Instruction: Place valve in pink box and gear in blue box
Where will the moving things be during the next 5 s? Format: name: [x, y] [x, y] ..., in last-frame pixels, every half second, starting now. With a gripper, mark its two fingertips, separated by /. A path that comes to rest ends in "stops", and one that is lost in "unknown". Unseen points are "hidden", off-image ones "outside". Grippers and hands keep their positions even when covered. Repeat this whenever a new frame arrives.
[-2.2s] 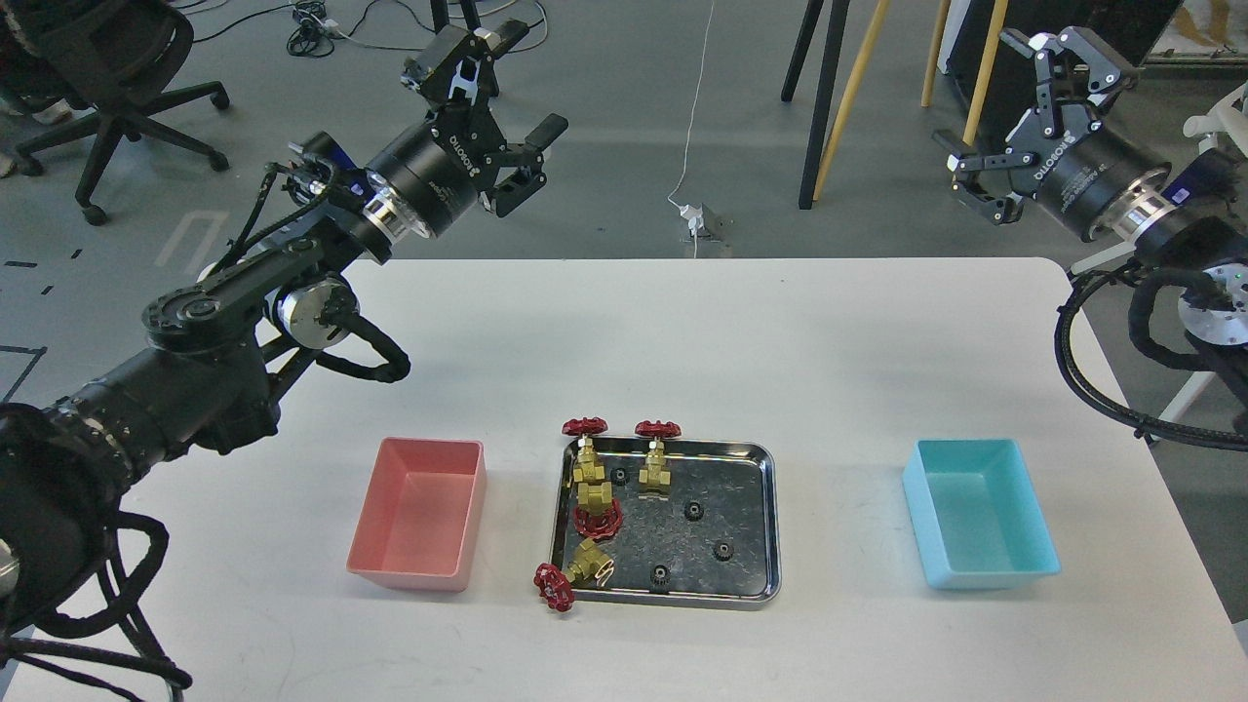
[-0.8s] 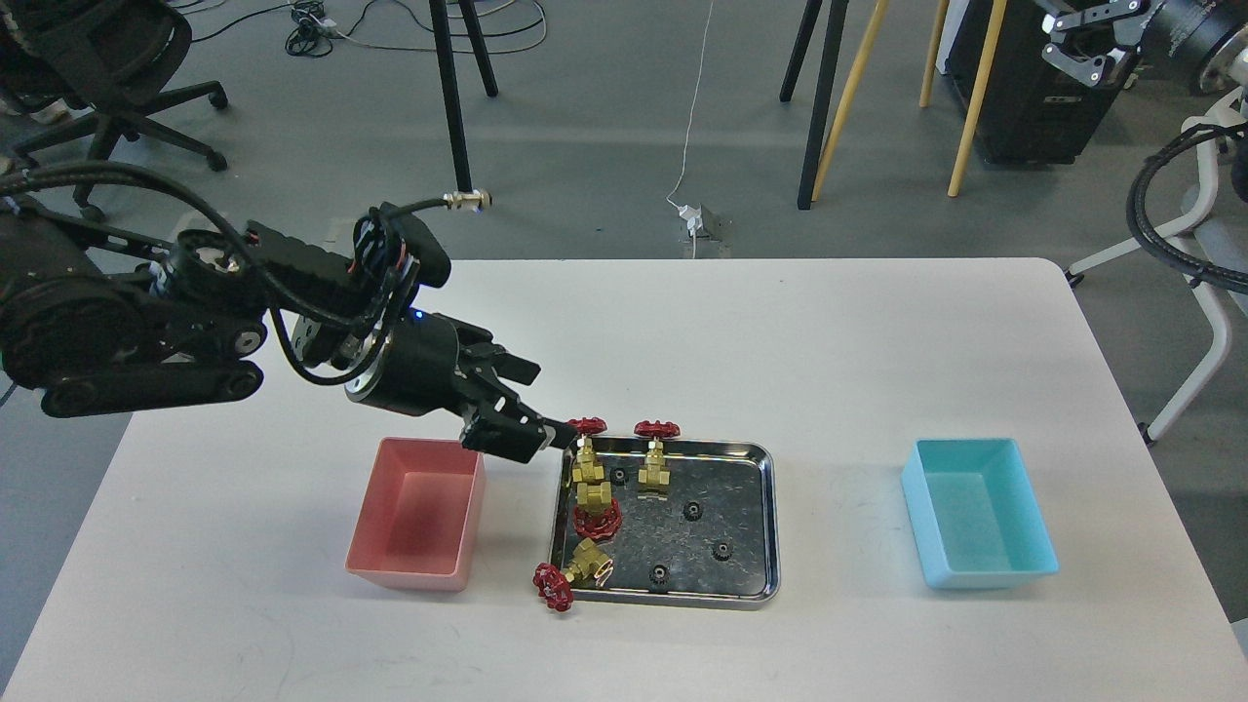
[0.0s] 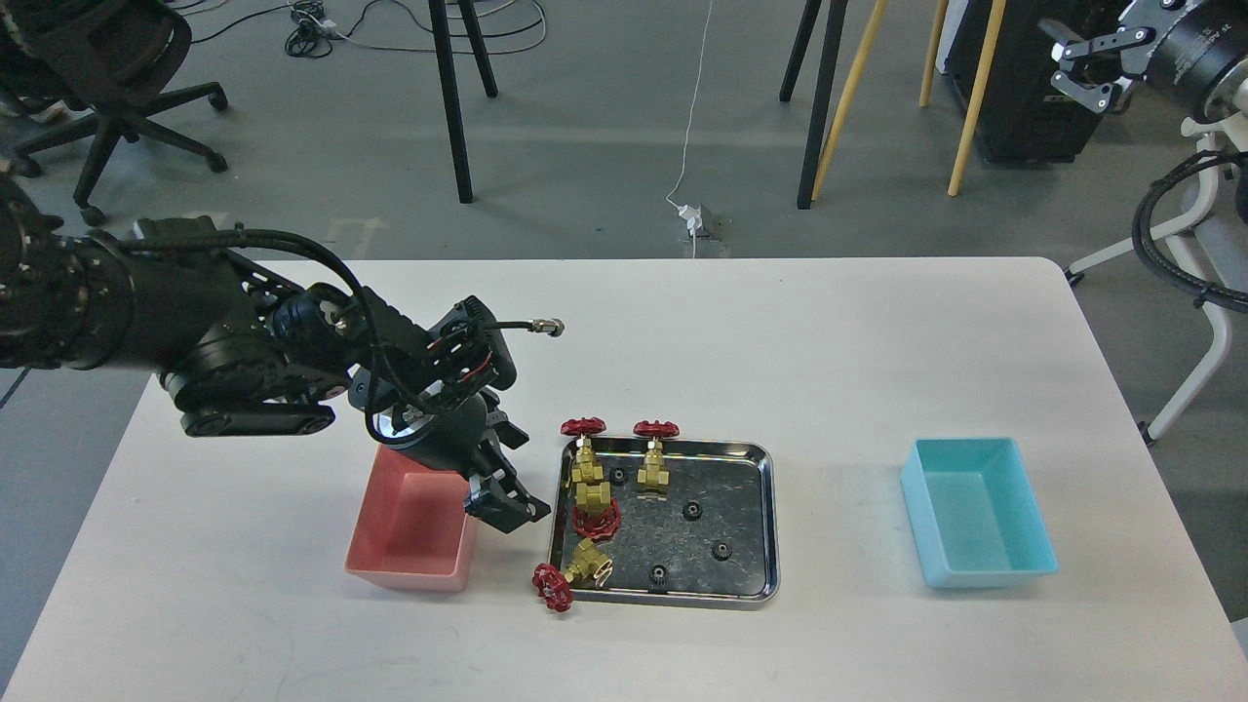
brass valve with red handwheel: [597, 511] [597, 511] [597, 511] [597, 511] [597, 511] [598, 509] [588, 484] [542, 444] [460, 458] [414, 482] [412, 494]
robot's left gripper: [535, 509]/[513, 445] [594, 516]/[570, 451] [608, 519]/[584, 459] [603, 522]/[583, 475] [599, 513]/[588, 486] [598, 502]/[592, 487] [595, 479]/[589, 466] [535, 429]/[527, 417] [447, 440]/[439, 428] [409, 471]/[400, 459] [410, 494]/[390, 467]
robot's right gripper: outside/[1042, 13] outside/[1036, 32] outside/[1038, 47] outside/[1040, 54] outside/[1042, 57] outside/[1045, 58] outside/[1045, 58] outside/[1044, 56] outside/[1046, 54] outside/[1045, 60] outside/[1045, 69]

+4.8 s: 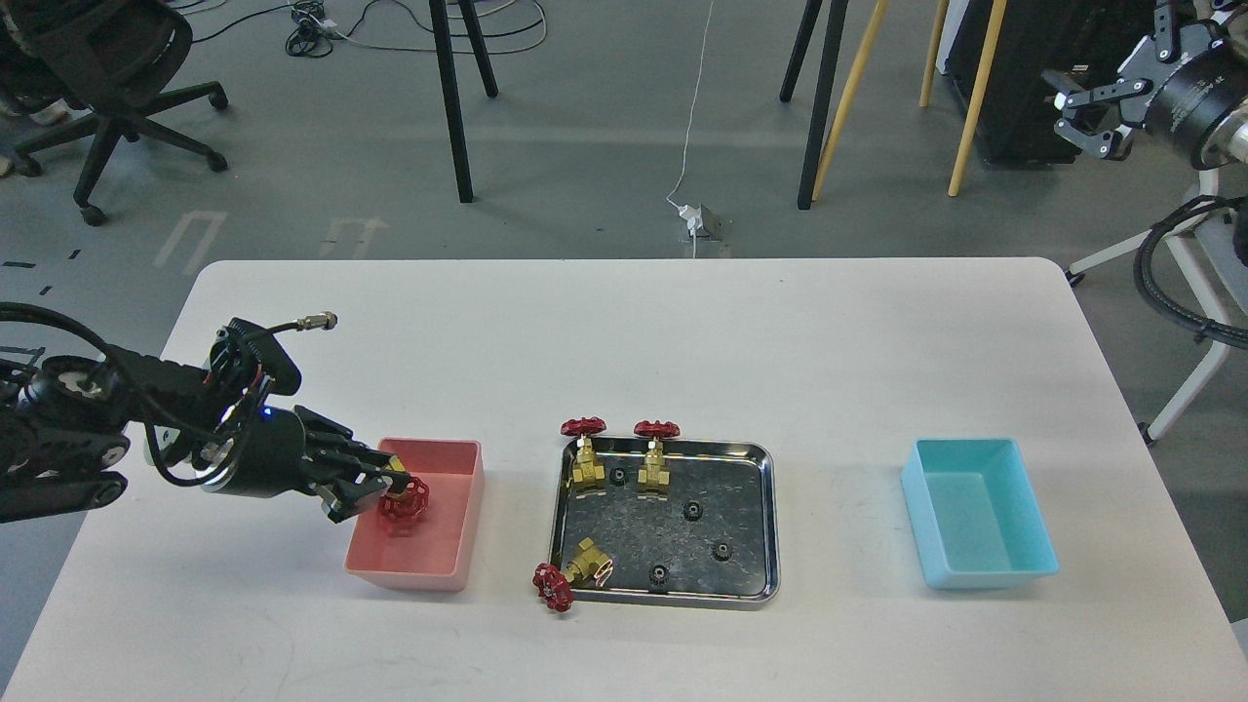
brass valve with red handwheel: [400, 489] [424, 499] [447, 509] stops
robot's left gripper: [398, 481]/[385, 465] [424, 491]/[393, 452] [444, 311]/[398, 299] [530, 61]/[529, 137] outside/[625, 42] [596, 14]/[626, 105] [590, 42]/[620, 131] [584, 62]/[614, 149] [581, 72]/[611, 158] [578, 81]/[607, 165] [577, 83]/[606, 168]
robot's right gripper: outside/[1045, 65] outside/[1045, 71] [1018, 26]/[972, 123] [751, 250]/[805, 296] [724, 487]/[791, 451] [709, 517]/[750, 477] [726, 559]/[762, 519] [723, 565]/[756, 529] [729, 554]/[760, 523] [724, 551]/[756, 520] [720, 540]/[753, 511]

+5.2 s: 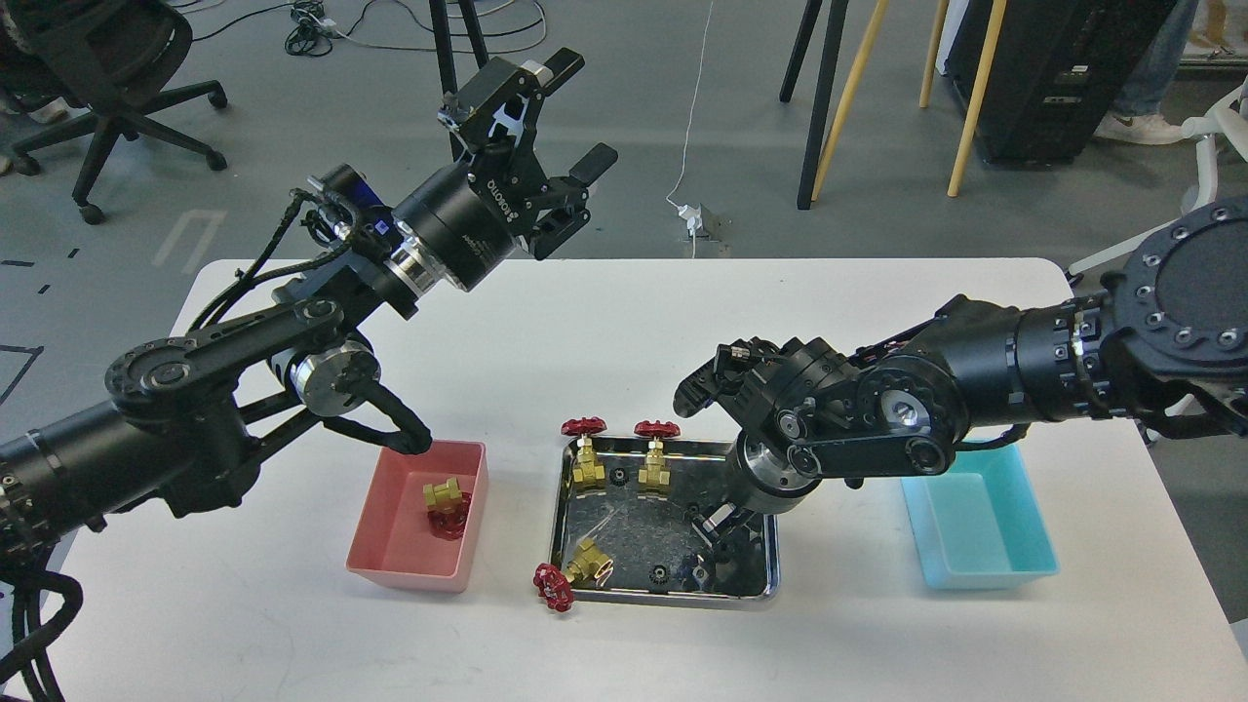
robot's left gripper: [579, 84]/[608, 168] [578, 90]/[608, 174] [575, 95]/[604, 179] [574, 99]/[604, 182] [579, 106]/[608, 189] [578, 107]/[607, 190] [584, 110]/[613, 193] stops
robot's right gripper: [713, 532]/[747, 503] [710, 546]/[748, 514] [716, 563]/[752, 533] [718, 557]/[753, 530] [719, 562]/[754, 537] [711, 558]/[745, 534] [705, 561]/[740, 541] [713, 557]/[732, 546] [719, 553]/[728, 548] [718, 541]/[727, 537] [672, 481]/[680, 477]

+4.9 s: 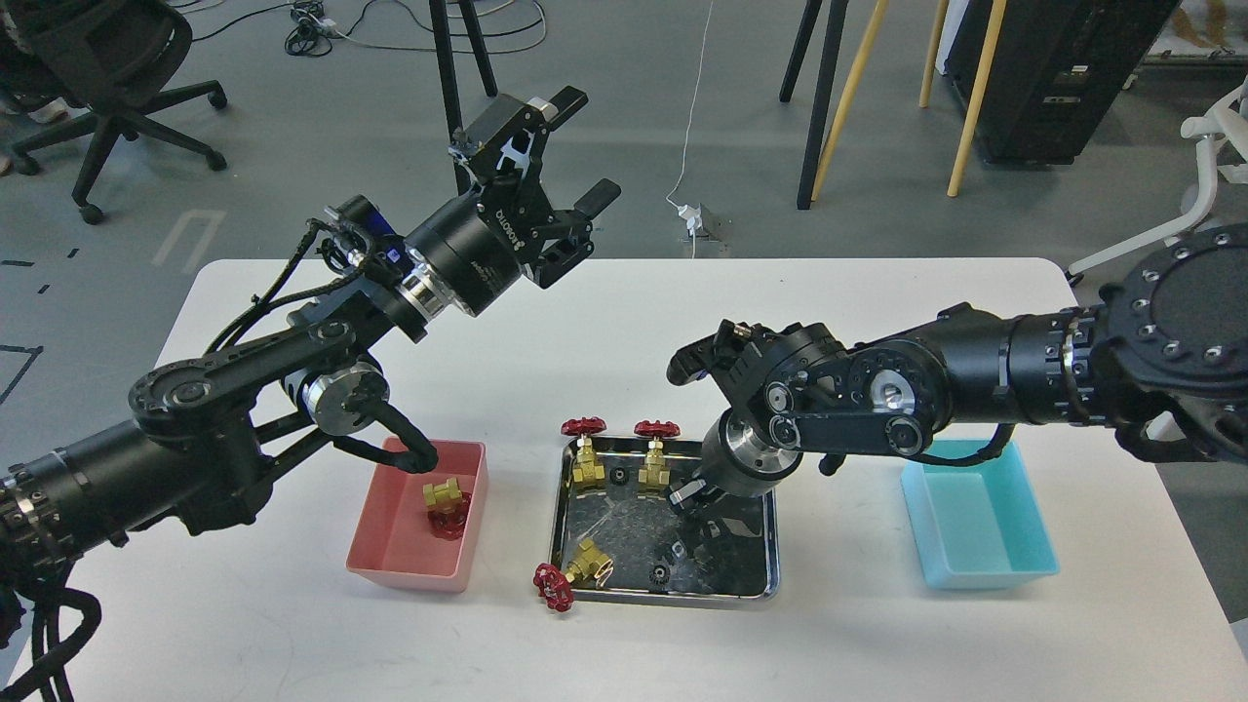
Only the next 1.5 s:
robot's left gripper: [583, 120]/[612, 202] [603, 129]/[631, 212] [639, 137]/[666, 221] [629, 135]/[657, 218]
robot's right gripper: [695, 509]/[703, 505] [798, 396]/[806, 394] [1003, 447]/[1012, 447] [965, 482]/[1047, 483]

